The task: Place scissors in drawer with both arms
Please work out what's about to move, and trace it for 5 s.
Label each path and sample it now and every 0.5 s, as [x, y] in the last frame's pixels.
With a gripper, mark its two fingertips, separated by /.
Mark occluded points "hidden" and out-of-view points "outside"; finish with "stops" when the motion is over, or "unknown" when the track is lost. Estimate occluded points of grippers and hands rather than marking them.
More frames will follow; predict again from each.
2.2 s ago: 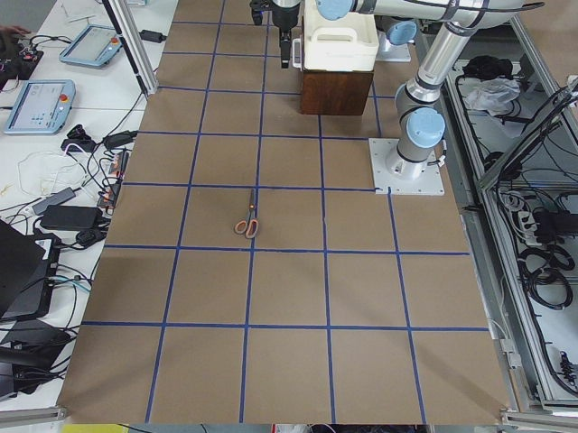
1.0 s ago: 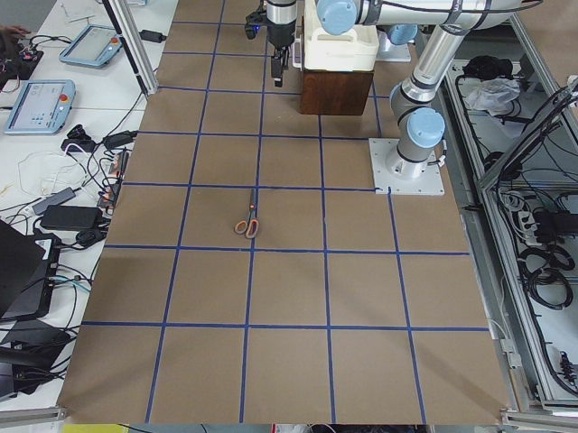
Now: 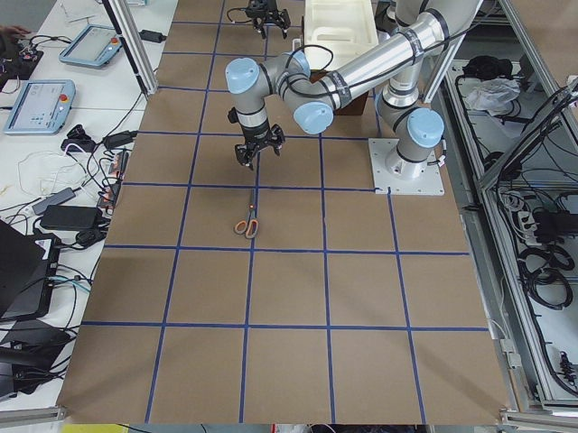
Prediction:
wooden drawer with white handle: [322, 61] [322, 61] [322, 61] [322, 61] [322, 61] [322, 61] [322, 61] [321, 61] [318, 61] [311, 61] [302, 61]
robot's left gripper: [254, 167]/[277, 154] [243, 190]/[268, 179] [235, 197]/[262, 192] [232, 204]/[257, 205] [239, 210]/[263, 213] [238, 213]/[262, 215] [238, 214]/[263, 216] [240, 214]/[262, 217] [244, 216]/[258, 217] stops
robot's right gripper: [285, 39]/[266, 39] [287, 46]/[267, 49] [291, 51]/[271, 56] [295, 53]/[275, 59] [295, 52]/[275, 58] [296, 52]/[276, 58] [297, 55]/[278, 62] [295, 58]/[276, 65] [290, 61]/[276, 64] [283, 61]/[270, 63] [275, 60]/[261, 62]

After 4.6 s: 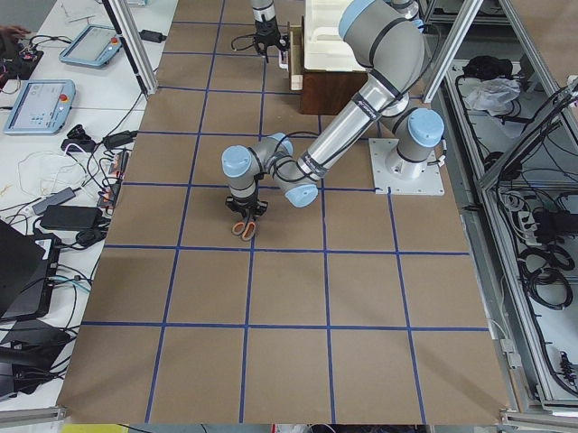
orange-handled scissors: [247, 220] [246, 220] [244, 206] [242, 190] [240, 174] [248, 148] [259, 120] [263, 93] [267, 73] [271, 62] [273, 60]
wooden drawer with white handle: [310, 61] [301, 61] [295, 61] [290, 61] [284, 61] [281, 61] stops
robot's left gripper: [246, 216]/[255, 218] [245, 216]/[254, 217] [242, 213]/[251, 214] [240, 199]/[249, 201] [240, 165]/[249, 167] [249, 138]/[259, 140] [259, 118]/[270, 120] [260, 94]/[270, 95] [266, 70]/[276, 71] [266, 56]/[275, 56] [267, 52]/[275, 51]
robot's right gripper: [282, 61]/[269, 63] [274, 61]/[260, 62] [267, 63]/[253, 64] [261, 62]/[248, 63] [256, 62]/[243, 63] [249, 61]/[236, 61] [246, 58]/[232, 58] [249, 31]/[230, 28] outside outside outside

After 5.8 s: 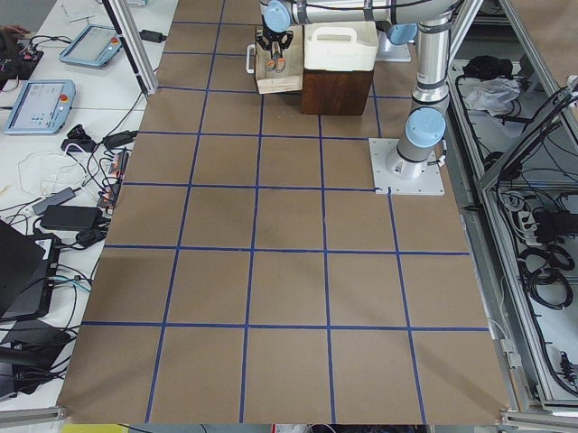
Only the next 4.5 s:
robot's left gripper: [274, 59]/[281, 58] [275, 62]/[283, 62] [276, 65]/[284, 64] [272, 60]/[287, 58] [263, 48]/[282, 45] [269, 44]/[291, 35] [272, 53]/[287, 39] [272, 61]/[277, 44] stops

